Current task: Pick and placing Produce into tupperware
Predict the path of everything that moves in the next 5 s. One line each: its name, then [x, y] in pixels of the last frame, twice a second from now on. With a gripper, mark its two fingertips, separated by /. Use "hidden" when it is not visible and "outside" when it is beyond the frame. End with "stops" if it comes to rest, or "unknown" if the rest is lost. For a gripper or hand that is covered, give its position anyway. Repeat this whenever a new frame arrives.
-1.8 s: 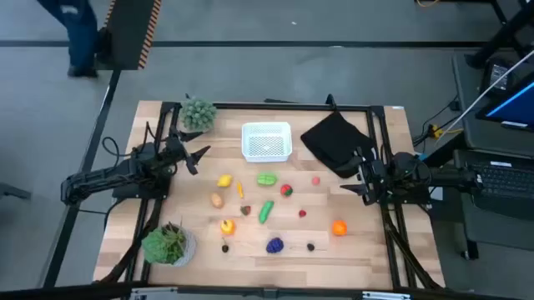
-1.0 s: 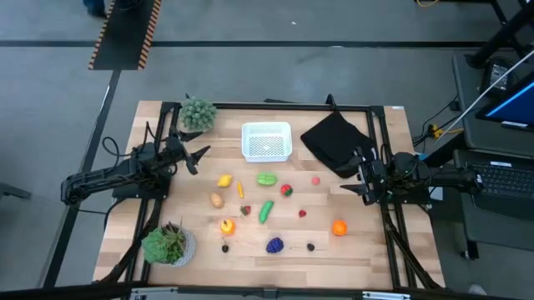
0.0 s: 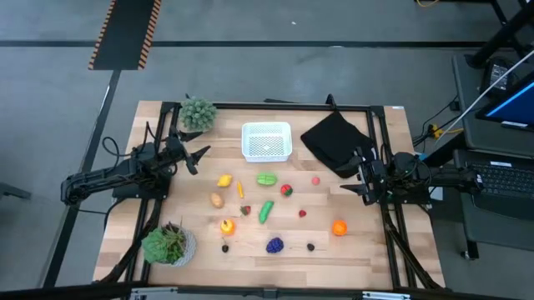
robot's left gripper: [204, 133]/[211, 146] [204, 133]/[211, 146] [204, 133]/[211, 146] [204, 133]/[211, 146] [208, 140]/[212, 154] [213, 154]/[213, 169] [217, 154]/[218, 169] [218, 155]/[218, 170] [218, 154]/[218, 169] [221, 150]/[221, 165] [223, 148]/[223, 163]
robot's right gripper: [341, 187]/[337, 170] [341, 187]/[337, 170] [341, 187]/[337, 170] [341, 187]/[337, 170] [340, 188]/[335, 172] [340, 194]/[334, 179] [332, 187]/[330, 172] [333, 185]/[330, 171] [332, 182]/[330, 169] [333, 167]/[334, 153] [332, 169]/[335, 155]

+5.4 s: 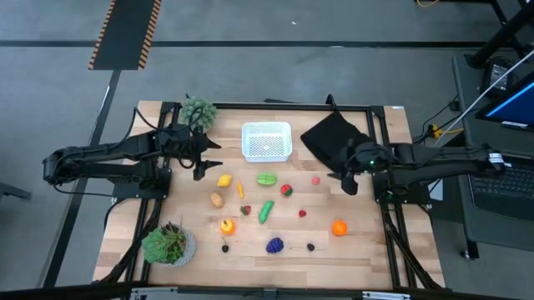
small pink fruit: [315, 181] [315, 181] [315, 181] [315, 181] [315, 181] [315, 181] [315, 181] [308, 176] [304, 154] [296, 145] [288, 142]
robot's right gripper: [328, 176]/[330, 162] [325, 183]/[327, 170] [320, 187]/[322, 174] [315, 189]/[317, 177] [314, 190]/[316, 177] [313, 188]/[315, 178] [314, 185]/[315, 180] [305, 180]/[306, 174] [301, 158]/[302, 151] [287, 149]/[289, 143] [287, 145]/[289, 139]

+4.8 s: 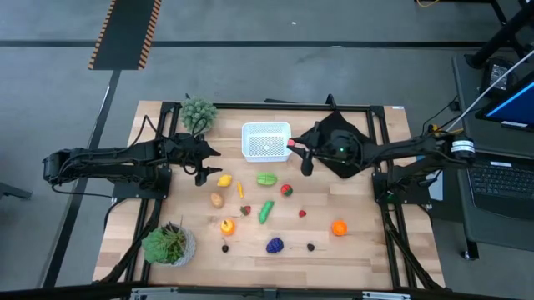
small pink fruit: [290, 142] [285, 140] [271, 131] [270, 133] [273, 130] [270, 134] [268, 140] stops
robot's right gripper: [287, 147]/[289, 140] [280, 144]/[282, 138] [267, 135]/[269, 129] [268, 138]/[269, 132] [273, 135]/[273, 129] [267, 142]/[267, 136] [268, 146]/[268, 140] [266, 145]/[266, 137] [266, 145]/[267, 136] [277, 146]/[278, 135] [289, 165]/[290, 153]

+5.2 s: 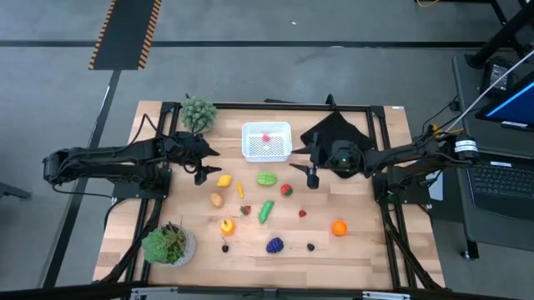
robot's left gripper: [220, 156]/[222, 169] [214, 159]/[218, 172] [222, 164]/[228, 177] [222, 164]/[229, 177] [222, 167]/[229, 181] [223, 172]/[229, 184] [221, 175]/[228, 187] [225, 178]/[231, 190] [225, 178]/[231, 190] [223, 179]/[228, 192] [223, 181]/[226, 192]
robot's right gripper: [289, 164]/[291, 153] [290, 152]/[293, 141] [290, 154]/[293, 143] [292, 157]/[295, 146] [292, 157]/[295, 146] [292, 159]/[294, 148] stops

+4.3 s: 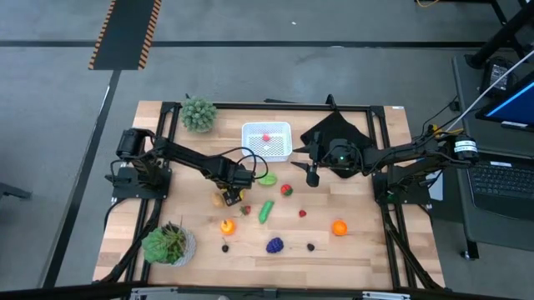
yellow lemon: hidden hidden hidden hidden hidden hidden [232, 161] [235, 155] [239, 149] [247, 142] [255, 136]
robot's left gripper: [225, 179]/[230, 192] [223, 180]/[227, 193] [223, 181]/[226, 190] [223, 177]/[224, 187] [221, 151]/[225, 162] [233, 150]/[235, 162] [238, 159]/[237, 171] [239, 151]/[239, 162] [244, 143]/[245, 153] [257, 128]/[259, 139] [267, 129]/[268, 139]
robot's right gripper: [291, 163]/[292, 152] [291, 163]/[292, 152] [291, 163]/[292, 152] [291, 163]/[292, 152] [291, 163]/[293, 152] [291, 163]/[292, 152] [290, 164]/[292, 153] [290, 164]/[291, 153] [290, 159]/[292, 148] [290, 155]/[293, 145] [295, 151]/[297, 140]

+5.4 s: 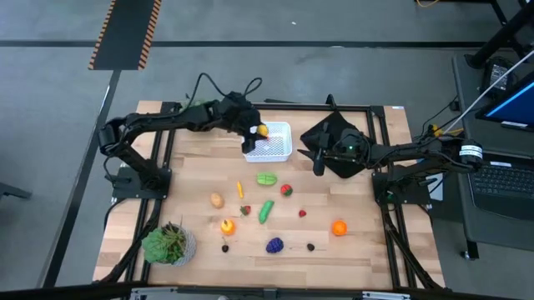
yellow lemon: [262, 131] [264, 134] [263, 140] [261, 145] [261, 146] [261, 146] [257, 146] [252, 145] stops
robot's left gripper: [266, 127]/[267, 137] [262, 131]/[263, 141] [263, 140]/[264, 149] [262, 145]/[262, 154] [261, 145]/[262, 154] [261, 144]/[262, 154] [270, 132]/[269, 144] [253, 145]/[253, 158] [230, 151]/[229, 164] [228, 169]/[226, 182] [228, 173]/[225, 185]
robot's right gripper: [297, 151]/[300, 140] [297, 151]/[300, 141] [298, 152]/[300, 141] [298, 152]/[300, 141] [298, 152]/[300, 141] [298, 152]/[300, 141] [299, 151]/[301, 141] [301, 152]/[303, 141] [301, 151]/[303, 141] [302, 157]/[304, 146] [310, 172]/[311, 161]

